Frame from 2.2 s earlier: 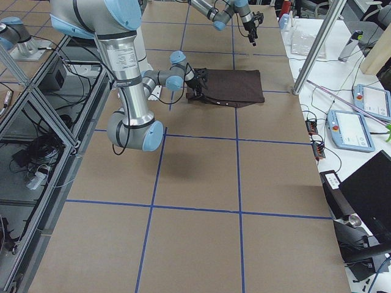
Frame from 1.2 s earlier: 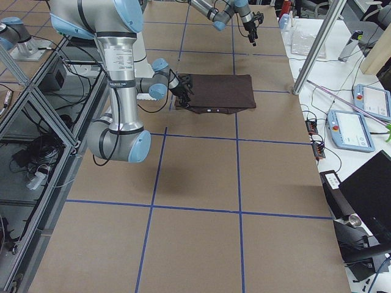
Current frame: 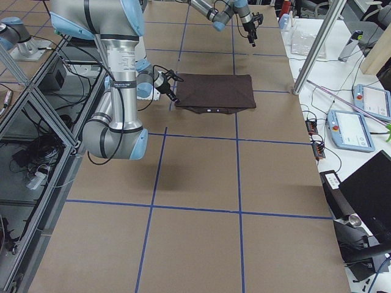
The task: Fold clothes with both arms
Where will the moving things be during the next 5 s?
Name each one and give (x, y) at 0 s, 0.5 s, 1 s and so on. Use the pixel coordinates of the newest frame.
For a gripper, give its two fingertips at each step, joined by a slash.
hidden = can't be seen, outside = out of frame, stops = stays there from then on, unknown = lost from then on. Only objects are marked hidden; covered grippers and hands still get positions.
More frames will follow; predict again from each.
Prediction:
robot's left gripper: (255, 41)/(253, 48) (255, 42)/(253, 48) (255, 42)/(253, 48) (255, 42)/(253, 48) (255, 42)/(253, 48) (255, 42)/(253, 48) (255, 42)/(253, 49) (254, 44)/(252, 51) (254, 44)/(252, 51) (253, 45)/(251, 51) (229, 54)/(229, 57)
robot's right gripper: (178, 102)/(179, 103) (180, 101)/(180, 101) (179, 100)/(180, 101) (179, 99)/(180, 100) (179, 99)/(180, 100) (180, 98)/(180, 98) (180, 99)/(180, 99) (178, 106)/(178, 107) (173, 110)/(173, 110) (173, 93)/(172, 104) (182, 81)/(179, 95)

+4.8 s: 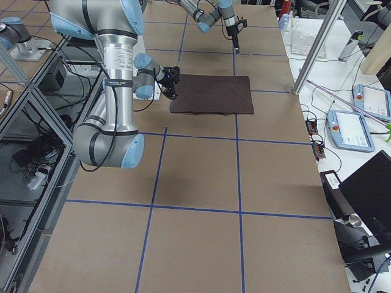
robot's left gripper: (240, 51)/(239, 55) (204, 61)/(206, 62) (189, 70)/(191, 71) (180, 74)/(182, 75) (179, 77)/(180, 78) stops
robot's right gripper: (178, 82)/(176, 96) (189, 81)/(184, 95) (193, 83)/(188, 97) (193, 84)/(188, 98) (193, 84)/(188, 98) (193, 84)/(188, 99) (194, 88)/(188, 101) (194, 92)/(187, 101) (189, 94)/(180, 103) (183, 96)/(174, 104) (182, 98)/(173, 107)

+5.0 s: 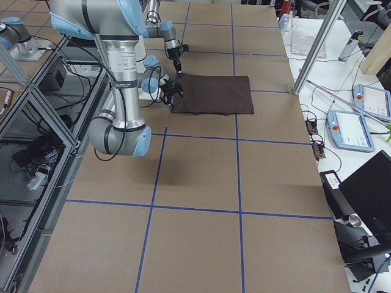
dark brown garment: (212, 94) (212, 94) (213, 94) (210, 92) (202, 88) (195, 83) (197, 84) (203, 86) (206, 88) stops
robot's left gripper: (180, 79)/(181, 79) (180, 79)/(181, 79) (180, 78)/(181, 79) (180, 78)/(181, 79) (178, 70)/(178, 70) (171, 50)/(171, 50) (182, 54)/(182, 54) (200, 59)/(201, 59) (211, 65)/(211, 66) (215, 69)/(215, 69) (220, 69)/(220, 69)
robot's right gripper: (182, 98)/(173, 106) (182, 99)/(174, 107) (183, 101)/(177, 106) (182, 103)/(181, 103) (182, 94)/(181, 94) (170, 78)/(169, 79) (184, 78)/(183, 79) (204, 81)/(203, 81) (214, 90)/(213, 91) (215, 96)/(214, 97) (215, 97)/(214, 98)

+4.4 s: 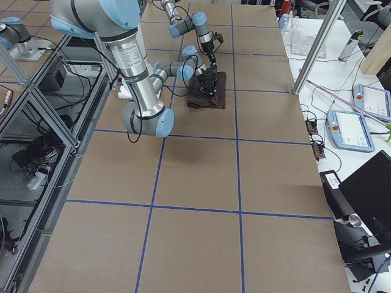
robot's left gripper: (214, 69)/(214, 69) (219, 69)/(219, 69) (221, 65)/(222, 69) (224, 59)/(225, 65) (225, 58)/(225, 64) (225, 58)/(225, 64) (225, 58)/(225, 64) (225, 58)/(225, 64) (221, 62)/(221, 68) (212, 69)/(211, 76) (212, 69)/(210, 76)
robot's right gripper: (215, 96)/(214, 96) (215, 97)/(214, 98) (216, 92)/(212, 97) (209, 81)/(204, 92) (203, 87)/(202, 96) (206, 91)/(207, 99) (215, 94)/(215, 102) (233, 99)/(233, 106) (245, 100)/(244, 108) (243, 96)/(243, 105) (243, 97)/(242, 106)

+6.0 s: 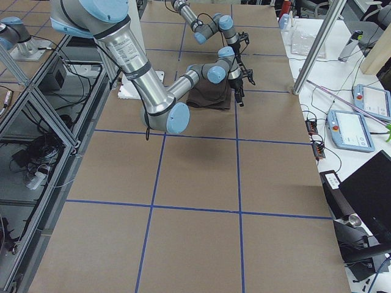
robot's left gripper: (238, 60)/(239, 68) (234, 61)/(234, 68) (224, 69)/(223, 76) (221, 71)/(220, 78) (219, 72)/(218, 79) (222, 71)/(221, 79) (234, 68)/(235, 76) (240, 67)/(241, 74) (234, 58)/(234, 65) (222, 40)/(220, 47) (222, 22)/(218, 29)
robot's right gripper: (243, 98)/(242, 106) (242, 97)/(242, 106) (242, 97)/(241, 106) (241, 98)/(241, 106) (241, 98)/(240, 107) (240, 98)/(239, 107) (240, 98)/(239, 107) (239, 96)/(238, 105) (234, 91)/(234, 101) (228, 97)/(230, 108) (223, 123)/(228, 136)

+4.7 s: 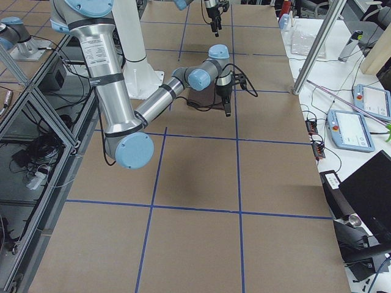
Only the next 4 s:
robot's left gripper: (220, 33)/(217, 39) (224, 11)/(220, 19) outside/(221, 4) outside outside outside stops
robot's right gripper: (226, 104)/(228, 115) (218, 138)/(223, 153) (203, 164)/(204, 182) (189, 177)/(186, 197) (179, 189)/(176, 210) (178, 192)/(175, 215) (179, 191)/(177, 214) stops

